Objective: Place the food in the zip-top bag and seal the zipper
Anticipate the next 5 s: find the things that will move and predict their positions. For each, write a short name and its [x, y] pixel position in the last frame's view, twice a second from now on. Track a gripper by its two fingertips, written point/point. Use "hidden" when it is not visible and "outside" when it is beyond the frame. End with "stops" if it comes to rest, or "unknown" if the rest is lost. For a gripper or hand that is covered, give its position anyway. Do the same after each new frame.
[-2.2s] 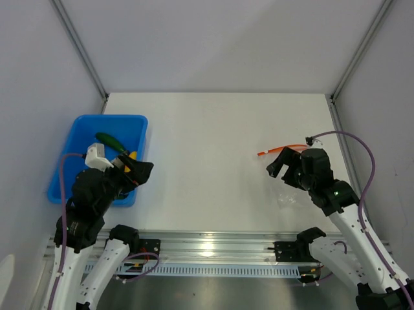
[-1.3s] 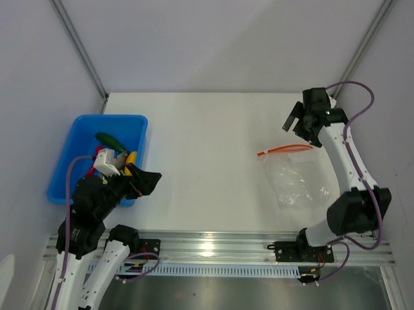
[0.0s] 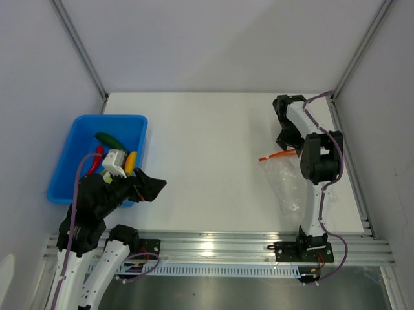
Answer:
clear zip-top bag with orange zipper: [298, 181] [300, 185] [290, 176] [268, 169] [262, 170] [258, 171] [260, 172] [259, 170] [262, 170] stops
robot's left gripper: [147, 179]/[165, 180] [150, 181]/[168, 184] [155, 181]/[171, 183] [130, 161]/[152, 153] [110, 156]/[132, 144] [108, 161]/[131, 152] [100, 162]/[120, 156] [99, 164]/[119, 159] [103, 168]/[123, 165] [106, 161]/[124, 160] [117, 157]/[120, 157]
robot's right gripper: [287, 151]/[299, 156] [292, 163]/[292, 163] [272, 147]/[272, 147] [245, 156]/[245, 156] [240, 157]/[240, 157] [242, 163]/[242, 163] [245, 160]/[245, 160] [242, 159]/[242, 159] [246, 159]/[246, 159] [250, 161]/[250, 161] [249, 161]/[249, 161]

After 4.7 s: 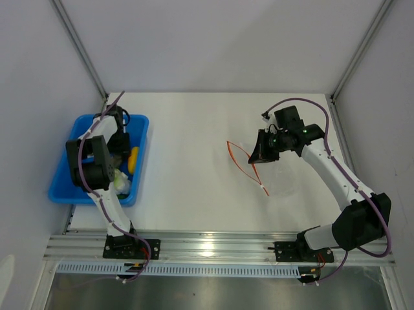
clear zip-top bag with orange zipper: [264, 171] [264, 171] [263, 171] [262, 172] [262, 172] [262, 172] [259, 172] [254, 172] [247, 169] stops
grey toy fish: [114, 163] [114, 163] [114, 162] hidden hidden [106, 156] [133, 136] [169, 113] [195, 113] [206, 117] [205, 126]
robot's left gripper: [111, 161]/[124, 160] [117, 157]/[120, 157] [106, 162]/[126, 160] [108, 164]/[122, 163] [113, 162]/[114, 162] [110, 154]/[111, 154] [129, 124]/[130, 124] [172, 108]/[172, 107] [196, 108]/[196, 108] [202, 110]/[202, 109] [200, 120]/[200, 120]
robot's right gripper: [249, 161]/[249, 161] [249, 161]/[249, 161] [249, 161]/[249, 161] [248, 162]/[248, 162] [247, 162]/[247, 162] [247, 162]/[247, 162] [245, 162]/[245, 162] [240, 164]/[240, 164] [235, 160]/[235, 160] [232, 154]/[232, 154] [233, 154]/[233, 154]

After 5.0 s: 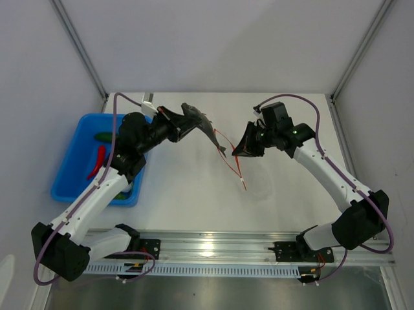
grey toy fish: [204, 127] [212, 131] [215, 140] [223, 148] [228, 156] [235, 163] [240, 166] [243, 167] [246, 168] stops
robot's left gripper: [200, 120]/[200, 120] [207, 125]/[207, 124] [211, 133]/[212, 132] [218, 140]/[218, 139] [225, 150]/[226, 149] [223, 160]/[233, 147] [214, 153]/[229, 141] [166, 143]/[182, 133] [122, 181]/[140, 163] [109, 193]/[122, 173] [109, 189]/[121, 171]
robot's right gripper: [233, 154]/[233, 154] [231, 154]/[231, 154] [231, 150]/[231, 150] [231, 146]/[231, 146] [231, 145]/[231, 145] [231, 143]/[231, 143] [233, 146]/[233, 146] [235, 151]/[235, 151] [236, 154]/[236, 154] stops

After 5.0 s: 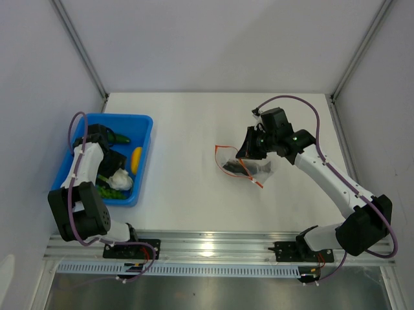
clear zip-top bag with orange zipper: [246, 166] [246, 166] [246, 166] [246, 166] [246, 166] [244, 167] [242, 169] [239, 171] [235, 172] [230, 170] [230, 168]
grey toy fish: [246, 168] [246, 168] [246, 168] [246, 168] [246, 168] [246, 171] [246, 176] [243, 178] [241, 179] [236, 183] [233, 177]
white cauliflower with green leaves: [118, 180] [118, 179] [125, 156] [159, 145] [199, 151] [216, 160] [224, 167] [222, 168] [221, 166] [223, 164] [233, 172]
robot's left gripper: [109, 188]/[121, 170] [116, 177]/[117, 175] [119, 156]/[120, 155] [151, 145]/[153, 143] [199, 151]/[201, 149] [218, 162]/[220, 159] [217, 165]/[220, 161] [215, 165]/[219, 161] [217, 164]/[221, 159] [206, 162]/[222, 146] [196, 168]/[209, 157]
robot's right gripper: [237, 156]/[237, 156] [237, 156]/[237, 156] [237, 156]/[237, 156] [238, 156]/[238, 156] [238, 155]/[238, 155] [238, 153]/[238, 153] [232, 150]/[232, 150] [222, 158]/[222, 158] [221, 151]/[221, 151] [226, 145]/[226, 145] [226, 145]/[226, 145]

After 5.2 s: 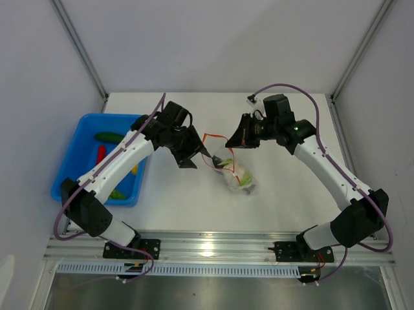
clear zip-top bag with orange zipper: [230, 167] [232, 167] [235, 167] [237, 166] [240, 164] stops
grey toy fish: [232, 174] [231, 175] [235, 177] [238, 176] [240, 179] stops
yellow-orange mango: [136, 160] [136, 160] [136, 160] [136, 160] [134, 161] [129, 156] [129, 153] stops
robot's left gripper: [197, 166]/[210, 157] [175, 158]/[187, 146] [136, 158]/[149, 143] [114, 161]/[131, 147] [122, 167]/[139, 157] [124, 165]/[141, 157] [119, 161]/[136, 152] [119, 160]/[136, 149] [114, 157]/[132, 146] [121, 159]/[137, 146] [119, 154]/[135, 140]
robot's right gripper: [226, 145]/[226, 145] [230, 148]/[230, 148] [234, 152]/[234, 152] [239, 146]/[239, 146] [244, 142]/[244, 142] [245, 137]/[245, 137] [245, 137]/[245, 137] [245, 136]/[245, 136] [245, 136]/[245, 136] [246, 136]/[246, 136] [246, 139]/[246, 139]

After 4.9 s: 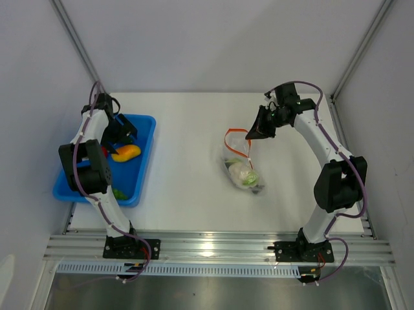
clear zip-top bag with orange zipper: [243, 163] [241, 165] [241, 164] [241, 164] [238, 165] [237, 167] [239, 167] [243, 169] [243, 171] stops
white cauliflower with green leaves: [244, 174] [242, 176] [242, 176] [242, 176] [238, 178] [238, 181] [240, 180] [245, 180] stops
yellow-orange mango: [126, 153] [126, 153] [125, 154] [122, 155] [120, 156] [143, 145] [191, 136] [216, 152] [222, 164] [223, 168] [223, 172]
robot's left gripper: [119, 153]/[135, 140] [125, 162]/[137, 145] [126, 165]/[134, 147] [125, 166]/[131, 149] [126, 164]/[131, 153] [138, 156]/[145, 146] [191, 146]/[198, 139] [215, 166]/[223, 159] [220, 177]/[229, 169] [220, 178]/[234, 164] [213, 173]/[230, 158]
robot's right gripper: [247, 138]/[247, 138] [246, 140]/[246, 140] [247, 140]/[247, 140] [248, 141]/[248, 141] [242, 144]/[242, 144] [237, 148]/[237, 148] [236, 150]/[236, 150] [235, 153]/[235, 153] [235, 154]/[235, 154] [235, 157]/[235, 157] [236, 157]/[236, 157]

